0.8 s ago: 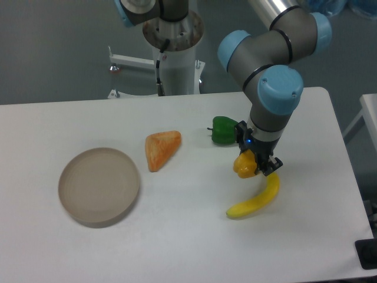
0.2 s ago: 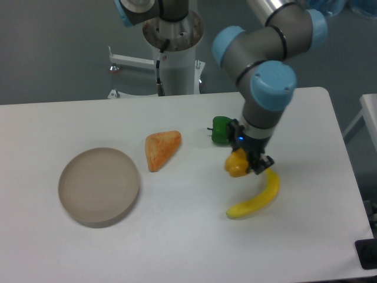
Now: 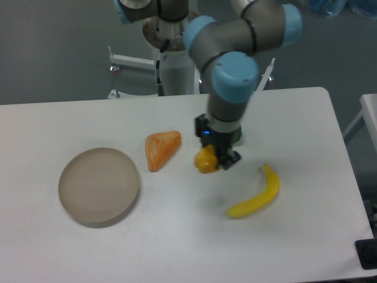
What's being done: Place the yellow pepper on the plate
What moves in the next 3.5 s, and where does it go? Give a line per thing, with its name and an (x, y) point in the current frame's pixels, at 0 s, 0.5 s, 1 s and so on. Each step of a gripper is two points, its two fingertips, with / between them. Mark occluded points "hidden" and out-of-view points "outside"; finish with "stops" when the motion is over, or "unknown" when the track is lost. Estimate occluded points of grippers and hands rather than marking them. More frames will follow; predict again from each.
yellow pepper: (208, 159) (136, 167) (93, 170) (82, 182) (82, 186) stops
gripper: (220, 163)/(214, 155) (140, 172)/(133, 165) (93, 176)/(86, 168) (93, 192)/(79, 172) (97, 195)/(81, 171) (150, 184)/(129, 161) (206, 172)/(185, 147) (241, 164)/(223, 137)

